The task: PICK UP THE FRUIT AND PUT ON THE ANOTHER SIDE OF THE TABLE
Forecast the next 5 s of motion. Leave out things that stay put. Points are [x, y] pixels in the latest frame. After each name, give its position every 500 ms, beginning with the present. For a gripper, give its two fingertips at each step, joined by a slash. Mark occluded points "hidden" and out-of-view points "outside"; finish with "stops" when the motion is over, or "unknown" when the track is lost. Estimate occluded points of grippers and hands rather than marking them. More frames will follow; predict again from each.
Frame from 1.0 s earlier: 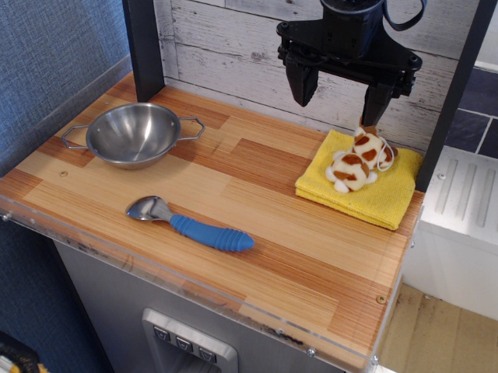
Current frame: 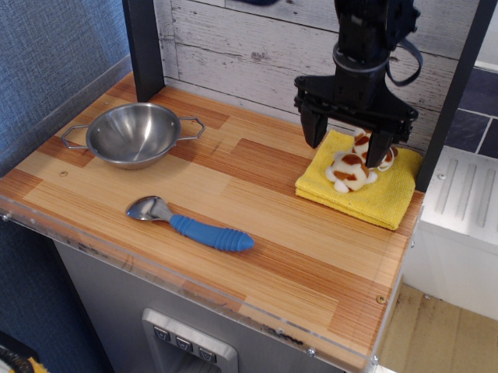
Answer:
white and brown plush toy: [361, 159] [361, 159] [359, 161] [360, 127] [345, 123] [324, 178] [330, 228] [322, 265] stops
black robot gripper: [314, 147]/[372, 167] [325, 162]/[378, 182] [332, 169]/[369, 184] [334, 134]/[373, 149] [317, 131]/[360, 148] [297, 186]/[339, 206] [304, 235]/[343, 260] [293, 272]/[335, 296] [279, 271]/[334, 298] [283, 248]/[342, 279] [309, 176]/[375, 211]

